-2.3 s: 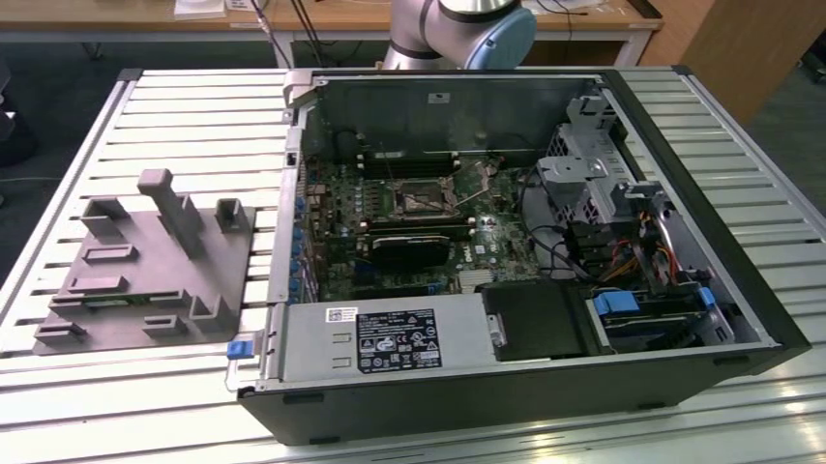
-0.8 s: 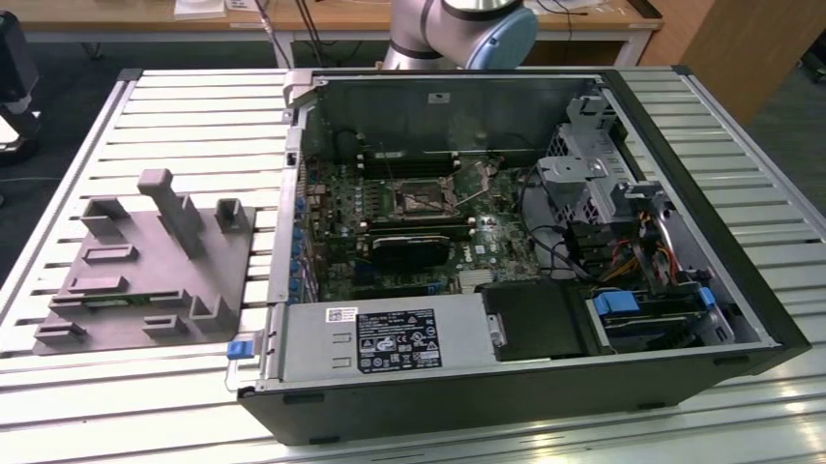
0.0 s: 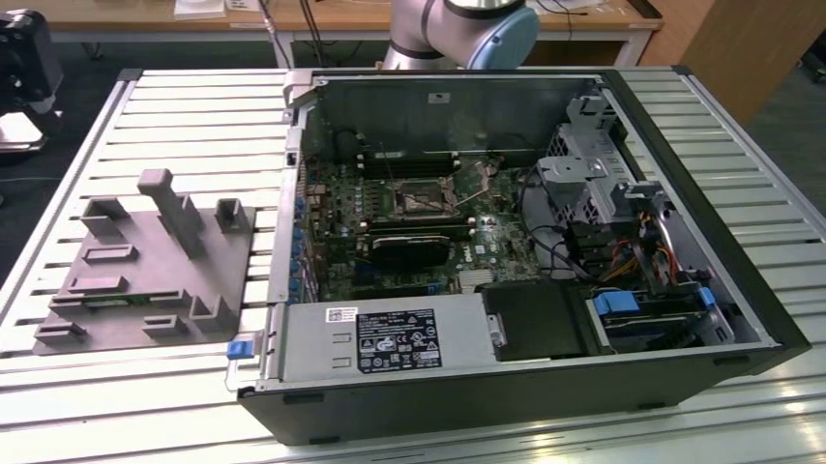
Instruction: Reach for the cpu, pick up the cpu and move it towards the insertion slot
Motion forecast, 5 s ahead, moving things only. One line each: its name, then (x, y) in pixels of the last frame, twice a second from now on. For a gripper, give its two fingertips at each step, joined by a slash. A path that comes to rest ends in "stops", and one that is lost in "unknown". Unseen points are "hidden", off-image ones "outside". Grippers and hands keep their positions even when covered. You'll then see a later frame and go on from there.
silver square CPU: (17, 131) (30, 131) (46, 130) (63, 130) (81, 129) (98, 128) (116, 128) (134, 127) (151, 126) (168, 126) (184, 125)
robot gripper: (0, 137)/(49, 133) (6, 137)/(64, 133) (16, 136)/(79, 133) (34, 136)/(97, 133) (52, 136)/(114, 133) (71, 135)/(132, 132) (89, 134)/(150, 131) (107, 134)/(167, 131) (124, 134)/(184, 131) (140, 133)/(201, 131) (157, 133)/(217, 131)

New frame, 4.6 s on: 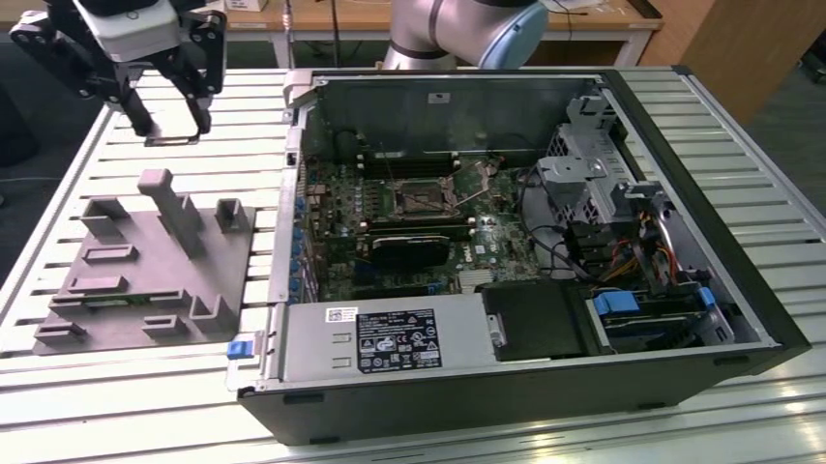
silver square CPU: (172, 126) (187, 125) (203, 125) (219, 125) (235, 124) (251, 123) (269, 122) (287, 122) (301, 122) (316, 121) (331, 120)
robot gripper: (143, 133)/(204, 131) (160, 133)/(220, 130) (177, 132)/(236, 130) (192, 131)/(252, 129) (209, 131)/(267, 129) (225, 131)/(283, 128) (242, 130)/(299, 127) (261, 130)/(316, 126) (276, 129)/(331, 126) (290, 129)/(345, 126) (305, 128)/(359, 125)

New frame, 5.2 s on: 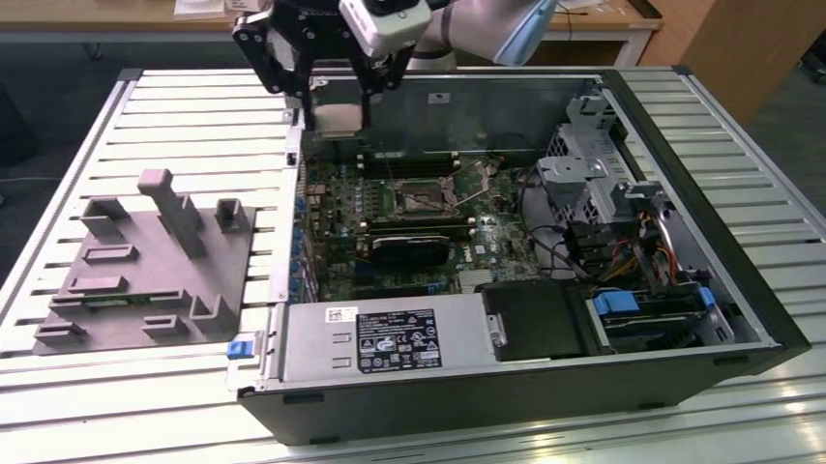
silver square CPU: (337, 120) (352, 119) (366, 119) (381, 118) (396, 117) (410, 117) (424, 116) (432, 112) (439, 109) (446, 108) (453, 107)
robot gripper: (311, 128)/(365, 125) (325, 128)/(380, 125) (339, 128)/(395, 125) (354, 127)/(409, 124) (369, 126)/(423, 124) (384, 125)/(438, 123) (398, 123)/(451, 122) (406, 120)/(458, 119) (413, 117)/(464, 116) (422, 115)/(471, 114) (430, 115)/(478, 113)

